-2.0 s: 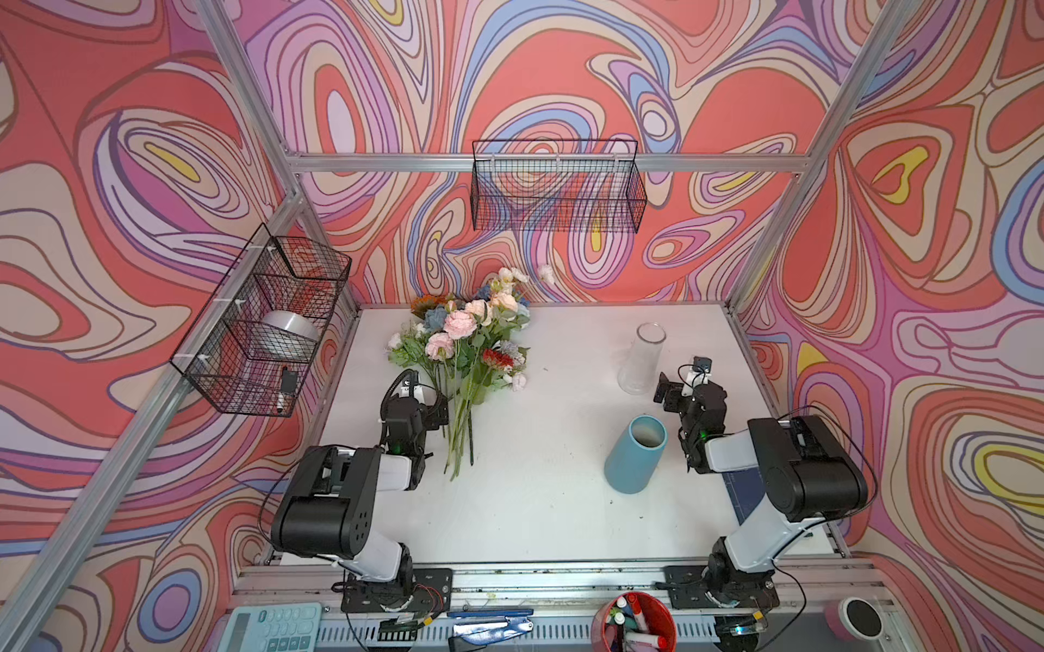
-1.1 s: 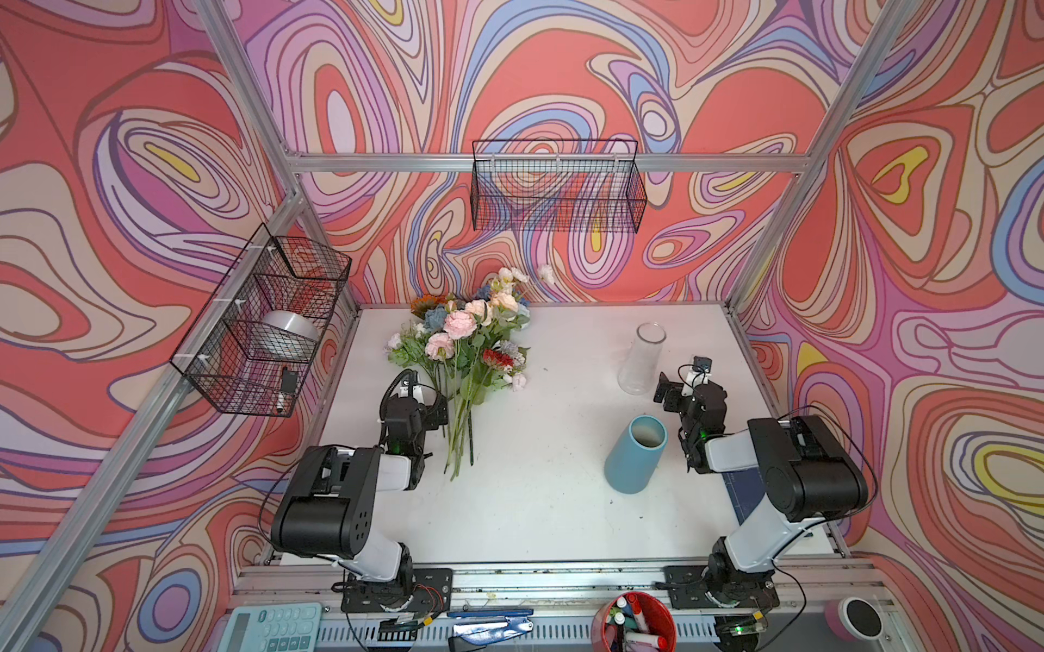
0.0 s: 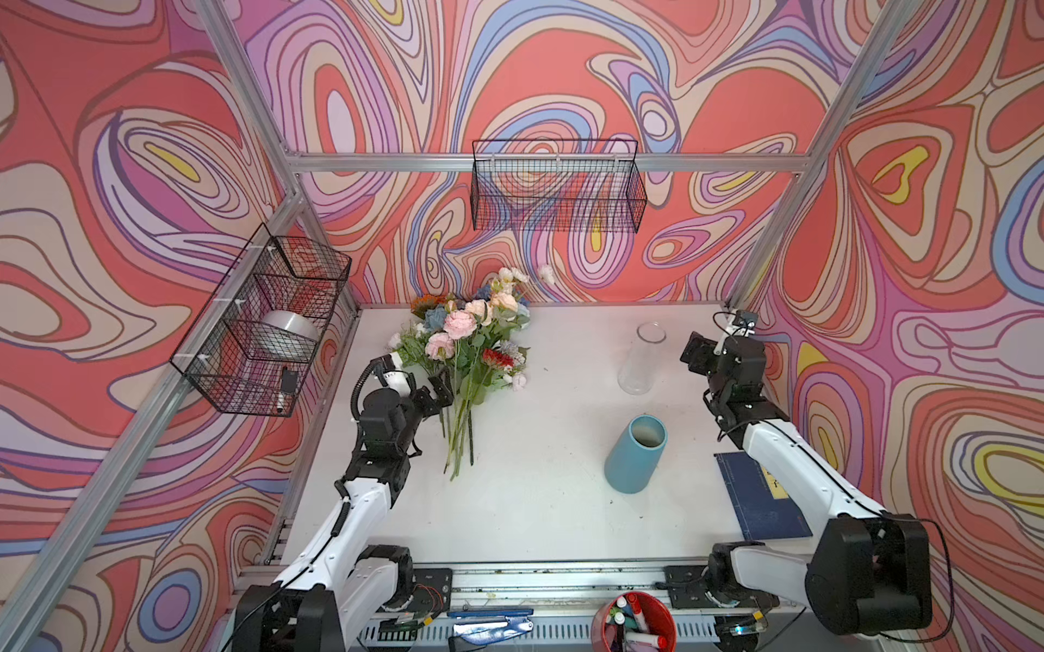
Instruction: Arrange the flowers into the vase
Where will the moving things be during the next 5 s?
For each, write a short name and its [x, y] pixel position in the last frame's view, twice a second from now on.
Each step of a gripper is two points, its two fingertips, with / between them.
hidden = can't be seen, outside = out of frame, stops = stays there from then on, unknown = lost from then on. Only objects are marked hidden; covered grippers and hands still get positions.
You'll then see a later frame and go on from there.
clear glass vase: [641, 357] [641, 357] [641, 357] [644, 358] [680, 372] [723, 390] stops
teal ceramic vase: [635, 455] [635, 455] [635, 455] [635, 455] [635, 455] [635, 455] [635, 455] [635, 455] [635, 455] [625, 435] [609, 406]
robot's left gripper: [412, 379]/[448, 369] [494, 390]/[528, 391] [519, 406]/[551, 409] [519, 405]/[551, 408] [527, 400]/[558, 403] [535, 397]/[565, 401] [530, 395]/[562, 398] [535, 393]/[565, 394] [536, 393]/[566, 392] [519, 393]/[551, 391] [499, 389]/[532, 385]
robot's right gripper: [694, 333]/[732, 345] [670, 311]/[693, 317] [659, 330]/[671, 333] [664, 334]/[667, 335] [704, 350]/[709, 351] [750, 369]/[754, 371] [741, 341]/[763, 351] [642, 381]/[663, 382] [658, 425]/[679, 425] [648, 424]/[656, 423] [644, 403]/[649, 402]

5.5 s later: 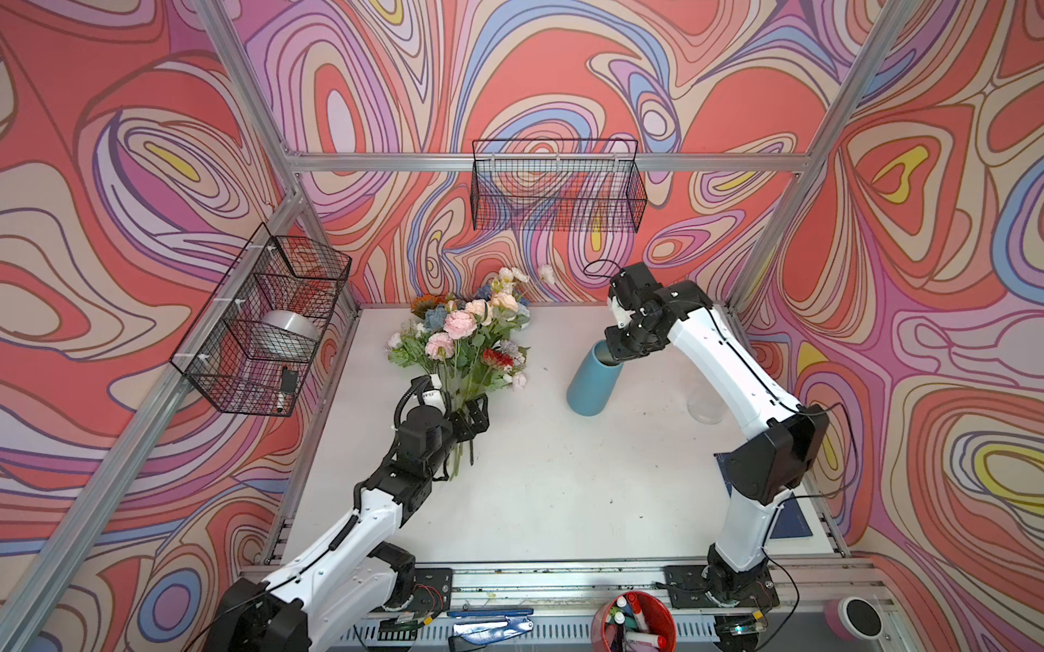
pink peony stem: [449, 355] [449, 355] [449, 355] [449, 355] [449, 355] [447, 354] [440, 349] [433, 344] [441, 334] [456, 325] [471, 316]
long white flower stem: [496, 346] [496, 346] [496, 346] [496, 346] [496, 346] [496, 346] [498, 347] [499, 349] [505, 356] [513, 363] [520, 370]
peach rose stem: [480, 362] [480, 362] [480, 362] [480, 362] [480, 362] [480, 362] [481, 362] [483, 362] [493, 380] [504, 402] [516, 424]
red flower stem: [483, 388] [483, 388] [483, 388] [483, 388] [483, 388] [483, 388] [485, 388] [486, 388] [487, 396] [488, 406] [489, 416]
robot's left gripper: [450, 407]/[485, 397] [417, 421]/[453, 406] [408, 415]/[439, 397] [434, 392]/[447, 385] [447, 379]/[455, 375] [455, 377]/[460, 375] [455, 377]/[456, 377] [445, 369]/[447, 368] [442, 358]/[444, 358] [474, 351]/[476, 351] [477, 343]/[479, 344]
robot's right gripper: [619, 353]/[623, 352] [605, 349]/[618, 346] [600, 332]/[627, 329] [601, 365]/[640, 365] [603, 358]/[641, 358] [607, 358]/[646, 358] [611, 356]/[651, 356] [615, 359]/[653, 356] [602, 341]/[636, 332] [582, 347]/[613, 332] [503, 371]/[525, 348]

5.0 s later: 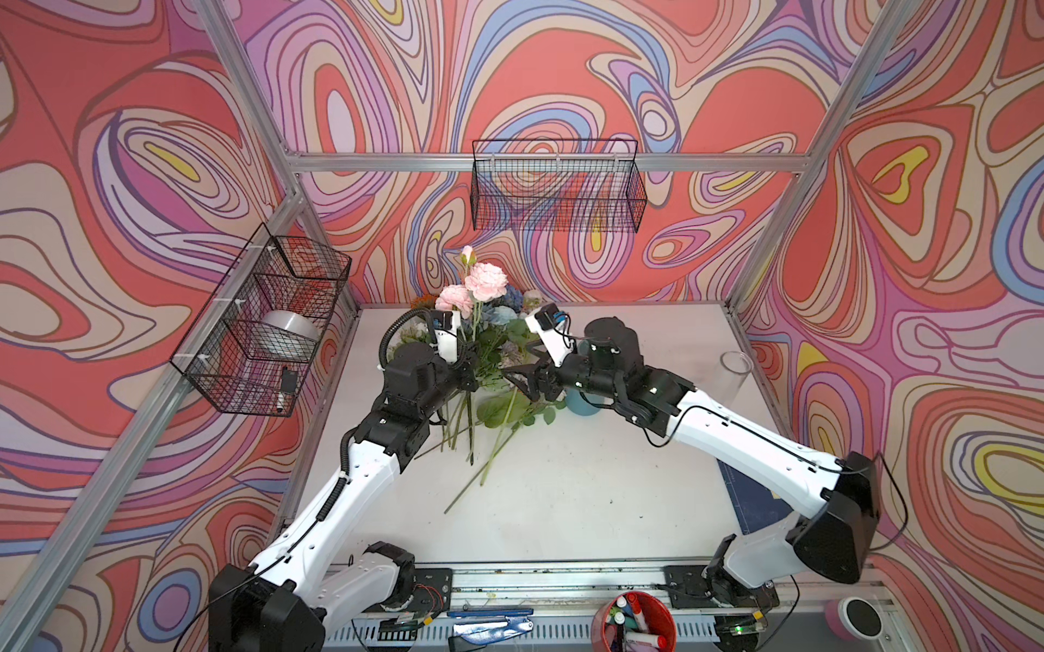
pink peony stem: [471, 316] [471, 315] [471, 313] [470, 313] [483, 310] [544, 271] [603, 238] [603, 273] [584, 317] [569, 320] [568, 319]
robot's left gripper: [477, 343]/[479, 344] [483, 338]/[485, 339] [485, 342]/[487, 343] [488, 342]/[489, 343] [476, 351]/[507, 358] [453, 393]/[485, 384] [455, 397]/[488, 387] [459, 402]/[491, 391] [461, 403]/[493, 393] [472, 397]/[502, 390] [499, 392]/[515, 391]
robot's right gripper: [503, 371]/[525, 348] [487, 381]/[504, 367] [485, 379]/[498, 367] [484, 377]/[485, 376] [495, 370]/[497, 369] [545, 307]/[547, 306] [602, 273]/[604, 273] [592, 327]/[594, 326] [582, 348]/[598, 343] [592, 349]/[622, 342] [620, 343]/[665, 347]

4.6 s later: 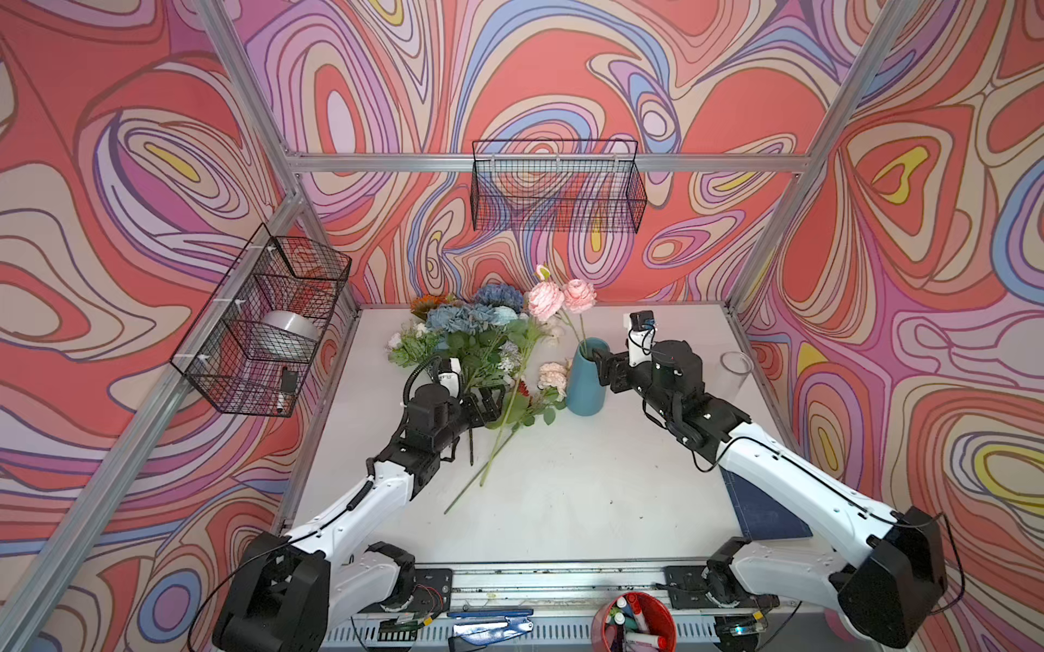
long white flower stem: [520, 370] [520, 370] [520, 370] [517, 361] [513, 352] [509, 343] [478, 320] [439, 299] [454, 302] [515, 332] [541, 338]
robot's left gripper: [474, 395]/[504, 388] [502, 396]/[516, 395] [499, 416]/[510, 417] [507, 420]/[509, 421] [515, 412]/[518, 412] [509, 396]/[511, 395] [490, 380]/[491, 379] [466, 366]/[467, 365] [476, 369]/[477, 368] [515, 383]/[516, 382] [538, 389]/[539, 388]
robot's right gripper: [594, 350]/[627, 342] [622, 345]/[666, 349] [628, 347]/[673, 353] [629, 347]/[674, 354] [631, 347]/[676, 354] [635, 348]/[680, 355] [631, 348]/[676, 355] [624, 348]/[667, 352] stops

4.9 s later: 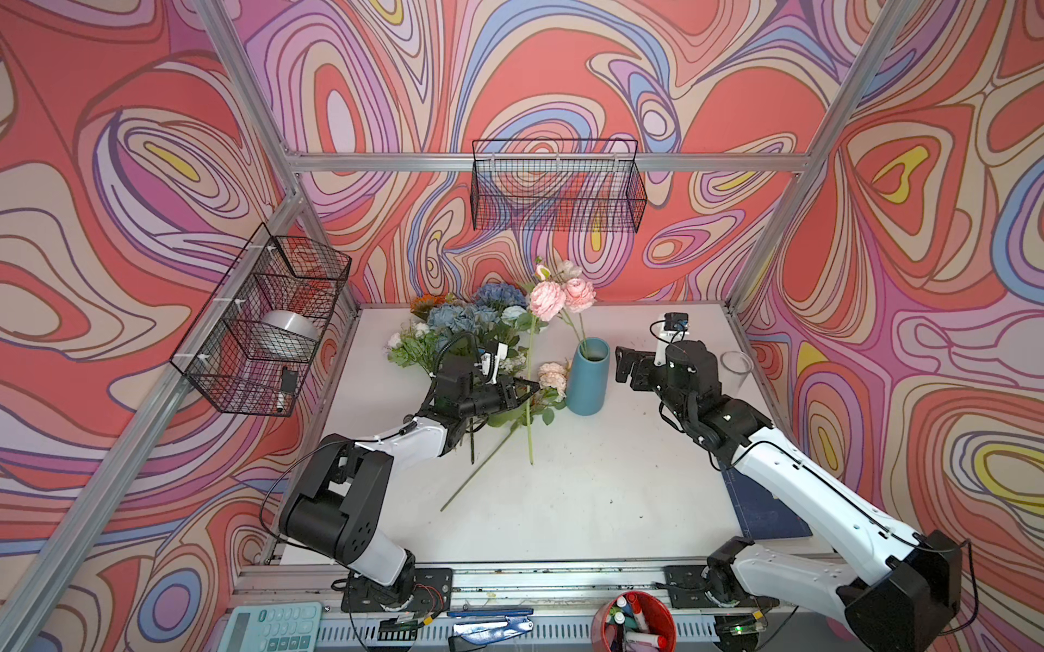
long white flower stem: [542, 341] [537, 321] [509, 302] [535, 335] [543, 351] [565, 367] [564, 364] [521, 332] [487, 308] [462, 288] [450, 280]
robot's left gripper: [538, 388]/[539, 387] [531, 381]/[532, 381] [501, 365]/[502, 365] [534, 391]/[536, 390] [543, 392]/[545, 392] [564, 420]/[566, 420] [556, 408]/[558, 408] [522, 384]/[524, 384] [492, 381]/[494, 382] [479, 388]/[482, 389] [477, 388]/[486, 391]
robot's right gripper: [618, 349]/[661, 352] [618, 349]/[657, 348] [615, 352]/[653, 350] [615, 352]/[654, 350] [621, 351]/[661, 349] [621, 351]/[661, 349] [614, 356]/[649, 352] [557, 367]/[586, 353] [495, 383]/[522, 368] [453, 360]/[474, 349] [457, 363]/[458, 362]

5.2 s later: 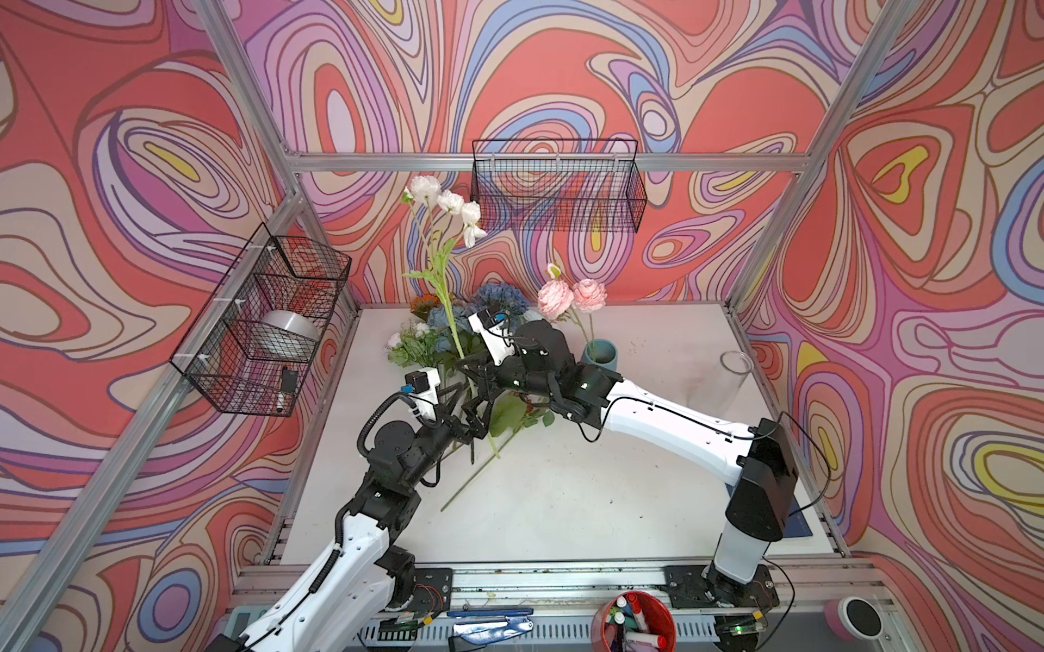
long white flower stem: [449, 280] [577, 217] [677, 167] [693, 154] [669, 163] [656, 228] [647, 260] [643, 268] stops
robot's left gripper: [462, 385]/[493, 391] [469, 387]/[498, 389] [481, 385]/[506, 379] [486, 388]/[510, 381] [473, 392]/[500, 386] [473, 397]/[501, 390] [449, 396]/[480, 386] [444, 380]/[472, 374] [469, 386]/[491, 385] [472, 388]/[493, 390] [477, 366]/[497, 371]
robot's right gripper: [458, 364]/[460, 363] [511, 364]/[513, 362] [618, 318]/[621, 317] [633, 287]/[636, 286] [613, 274]/[615, 273] [606, 314]/[608, 313] [602, 329]/[612, 328] [612, 339]/[640, 336] [616, 347]/[646, 345] stops

